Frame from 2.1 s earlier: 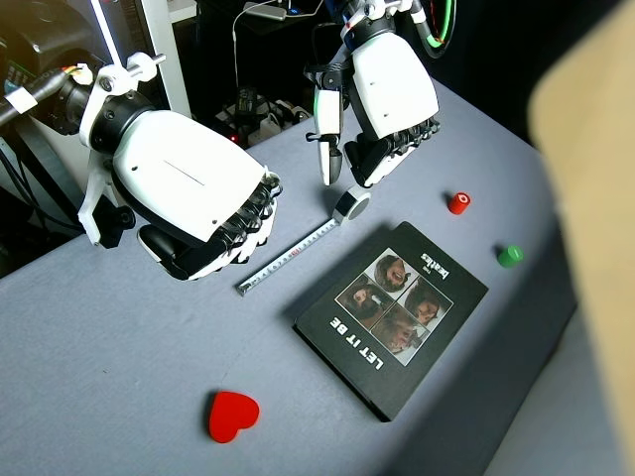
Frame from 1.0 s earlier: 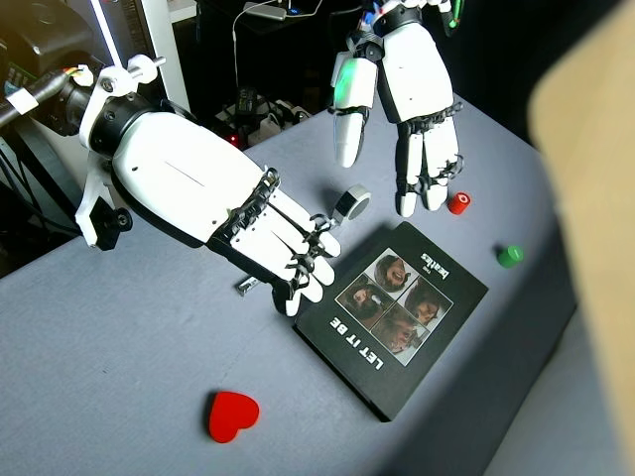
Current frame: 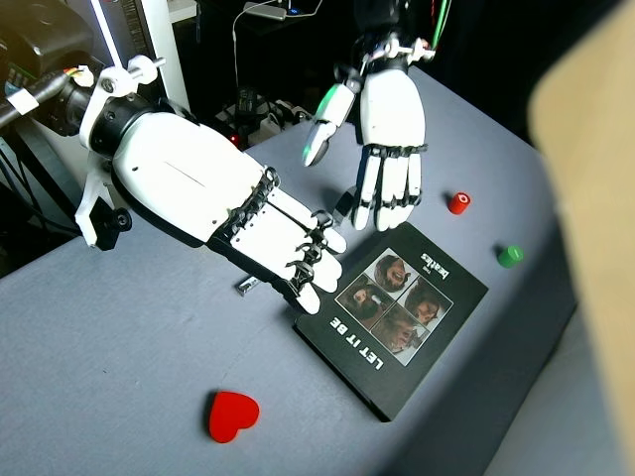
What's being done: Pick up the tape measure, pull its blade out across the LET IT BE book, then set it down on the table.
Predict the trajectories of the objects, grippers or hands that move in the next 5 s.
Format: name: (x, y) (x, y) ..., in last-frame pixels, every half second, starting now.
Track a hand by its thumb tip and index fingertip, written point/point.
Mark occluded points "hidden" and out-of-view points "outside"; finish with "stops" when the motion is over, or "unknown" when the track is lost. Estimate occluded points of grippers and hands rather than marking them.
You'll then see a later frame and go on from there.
grey tape measure: (351, 203) (351, 203) (351, 203) (351, 203) (351, 203) (351, 203) (350, 203) (349, 202) (354, 202) (409, 208) (438, 207)
left robot hand: (268, 222)/(342, 248) (273, 221)/(340, 256) (278, 220)/(337, 264) (268, 227)/(328, 281) (268, 226)/(330, 276) (267, 225)/(330, 273) (268, 223)/(333, 269) (270, 221)/(336, 265) (281, 219)/(343, 261) (340, 212)/(388, 242) (375, 234)/(418, 264)
right robot hand: (308, 164)/(358, 227) (316, 173)/(365, 231) (324, 181)/(372, 234) (333, 182)/(375, 231) (337, 180)/(374, 225) (333, 184)/(369, 228) (336, 189)/(363, 225) (341, 194)/(356, 219) (345, 194)/(360, 218) (391, 198)/(416, 231) (417, 198)/(444, 233)

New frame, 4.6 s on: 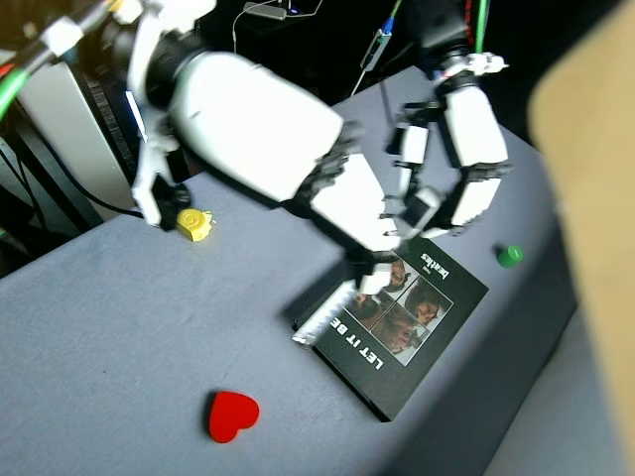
grey tape measure: (420, 209) (442, 207) (464, 204) (471, 205) stops
left robot hand: (352, 210)/(397, 238) (381, 240)/(423, 270) (410, 271)/(449, 302) (414, 290)/(450, 318) (403, 300)/(439, 321) (396, 311)/(433, 331) (390, 324)/(425, 342) (384, 334)/(410, 349) (382, 337)/(405, 351) (380, 340)/(392, 349) (378, 340)/(387, 348)
right robot hand: (401, 198)/(427, 234) (422, 198)/(448, 233) (442, 198)/(470, 232) (449, 200)/(477, 231) stops

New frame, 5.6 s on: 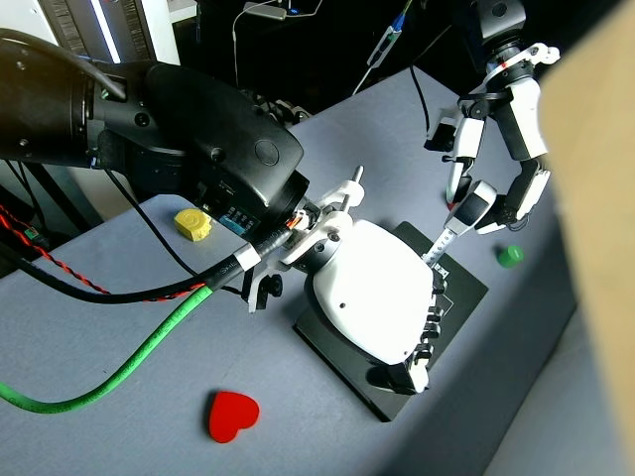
left robot hand: (377, 340)/(384, 347) (384, 334)/(433, 352) (387, 335)/(440, 355) (388, 335)/(441, 355) (387, 337)/(440, 358) (382, 342)/(435, 365) (381, 343)/(429, 364) (380, 344)/(424, 364) (377, 347)/(399, 361) (375, 349)/(383, 356) (355, 364)/(362, 371)

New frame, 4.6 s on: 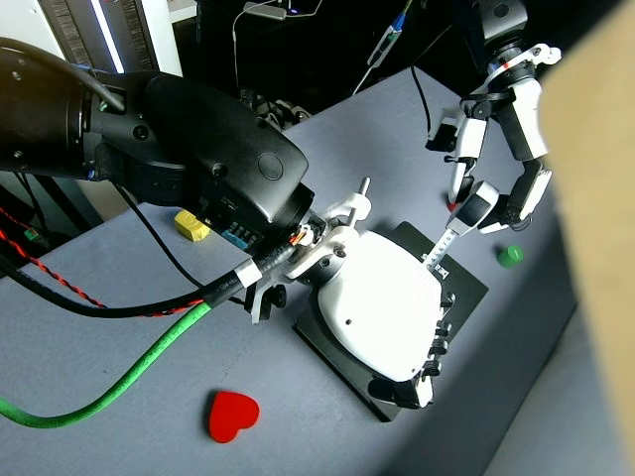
left robot hand: (375, 349)/(382, 356) (353, 365)/(360, 373) (329, 387)/(336, 395) (305, 411)/(312, 419) (289, 431)/(296, 439) (278, 449)/(285, 457) (280, 427)/(305, 459) (298, 366)/(356, 446) (311, 314)/(394, 421) (315, 285)/(403, 372) (319, 256)/(413, 322)
right robot hand: (452, 200)/(482, 231) (450, 201)/(479, 232) (449, 201)/(478, 232) (449, 201)/(478, 232) (449, 201)/(478, 232) (449, 201)/(478, 232) (451, 199)/(480, 230) (453, 196)/(482, 225) (455, 193)/(484, 221) (459, 192)/(485, 219) (462, 191)/(486, 216)

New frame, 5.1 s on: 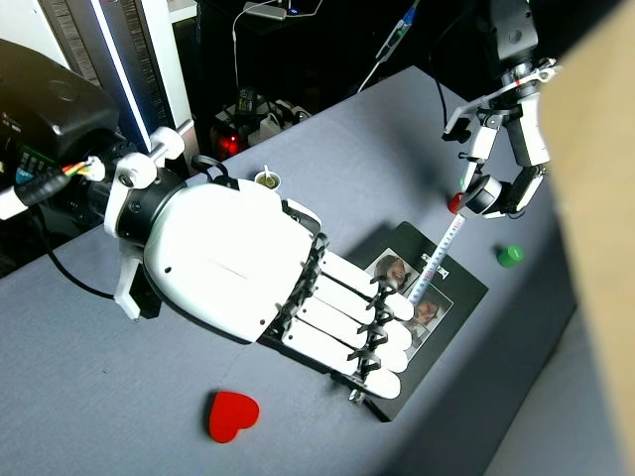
grey tape measure: (481, 195) (485, 200) (483, 203) (483, 204) (483, 204) (471, 186) (436, 162) (401, 169) (394, 187) (396, 202) (403, 209)
left robot hand: (319, 251)/(412, 314) (316, 253)/(410, 309) (314, 253)/(406, 309) (313, 253)/(407, 308) (312, 253)/(407, 307) (310, 253)/(406, 307) (308, 253)/(404, 307) stops
right robot hand: (463, 190)/(487, 216) (466, 196)/(490, 220) (464, 198)/(488, 222) (464, 198)/(489, 223) (464, 198)/(490, 224) (453, 178)/(479, 206) (422, 153)/(443, 182) (389, 161)/(406, 189) (381, 178)/(399, 205) (385, 193)/(408, 215) (391, 202)/(436, 236)

